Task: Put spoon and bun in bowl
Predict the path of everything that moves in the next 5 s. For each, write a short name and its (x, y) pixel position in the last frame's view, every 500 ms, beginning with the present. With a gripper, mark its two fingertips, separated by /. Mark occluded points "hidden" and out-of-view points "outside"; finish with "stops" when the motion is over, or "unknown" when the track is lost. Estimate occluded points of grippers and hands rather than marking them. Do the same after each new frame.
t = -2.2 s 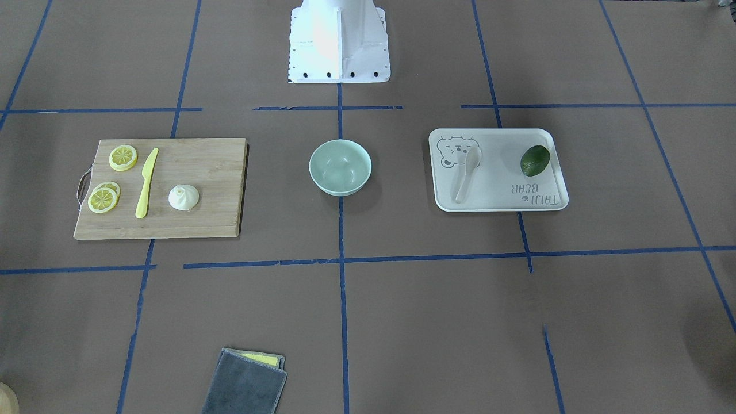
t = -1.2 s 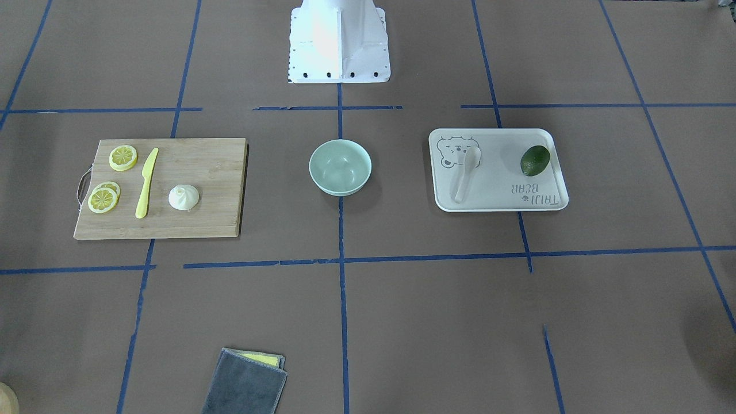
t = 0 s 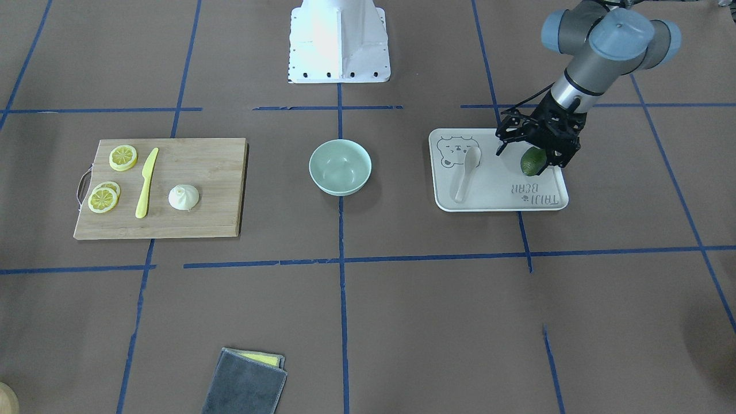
white spoon: (467, 173) (467, 173) (467, 173) (467, 173) (467, 173) (467, 173) (439, 171) (401, 168) (371, 170) (347, 176) (339, 179)
robot's left gripper: (539, 172)/(502, 154) (502, 178)/(468, 161) (490, 187)/(460, 172) (483, 187)/(457, 175) (474, 184)/(458, 177) (472, 183)/(458, 176) (464, 175)/(458, 172) (419, 171)/(412, 168) (356, 174)/(349, 172) (343, 180)/(335, 178) (354, 181)/(330, 175)

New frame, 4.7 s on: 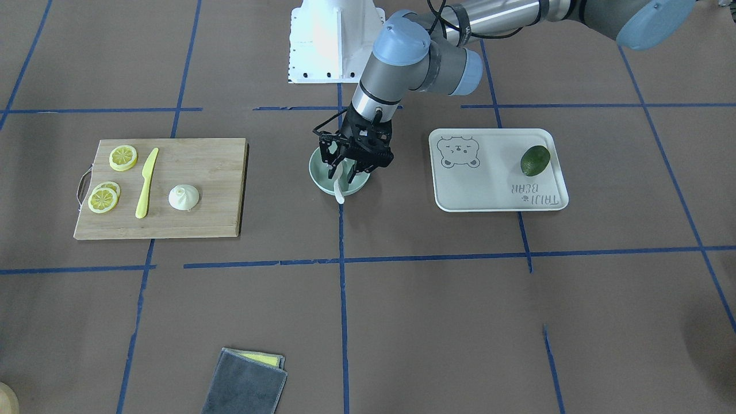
white bun: (184, 197) (184, 197) (184, 197) (184, 197) (184, 197) (184, 197) (184, 198) (188, 198) (238, 185) (288, 173) (311, 162)
robot's left gripper: (346, 181)/(332, 178) (369, 183)/(345, 176) (416, 182)/(392, 174) (420, 182)/(396, 174) (422, 182)/(396, 174) (425, 183)/(399, 174) (425, 183)/(399, 174) (425, 182)/(399, 174) (435, 174)/(408, 165) (447, 169)/(421, 160) (451, 169)/(424, 160)
robot's right gripper: outside (20, 167)/outside (136, 180)/(95, 189) (183, 182)/(142, 189) (196, 194)/(156, 199) (197, 197)/(157, 201) (199, 196)/(162, 200) (194, 198)/(179, 200) (218, 198)/(211, 199) (291, 174)/(286, 174) (335, 153)/(327, 154)

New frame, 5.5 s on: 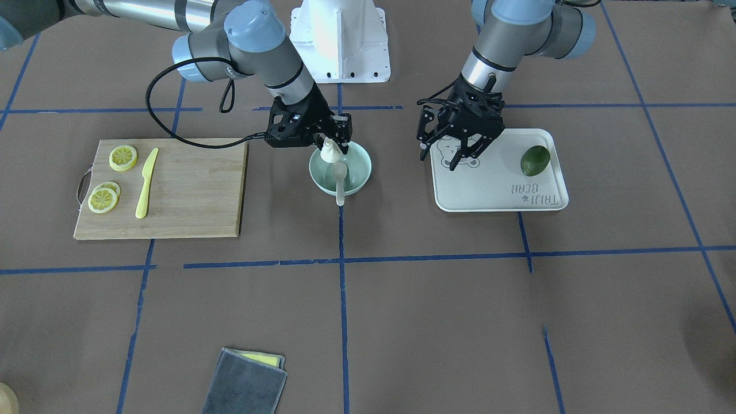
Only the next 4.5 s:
white bun: (331, 151) (350, 162) (353, 165) stops
robot's left gripper: (451, 168)/(423, 159) (453, 167)/(426, 158) (479, 170)/(452, 161) (570, 176)/(538, 162) (693, 178)/(656, 163) outside/(720, 155) outside stops
robot's right gripper: (344, 151)/(326, 151) (347, 150)/(323, 151) (329, 150)/(293, 150) (228, 173)/(191, 173) (81, 182)/(37, 188) outside outside outside outside outside

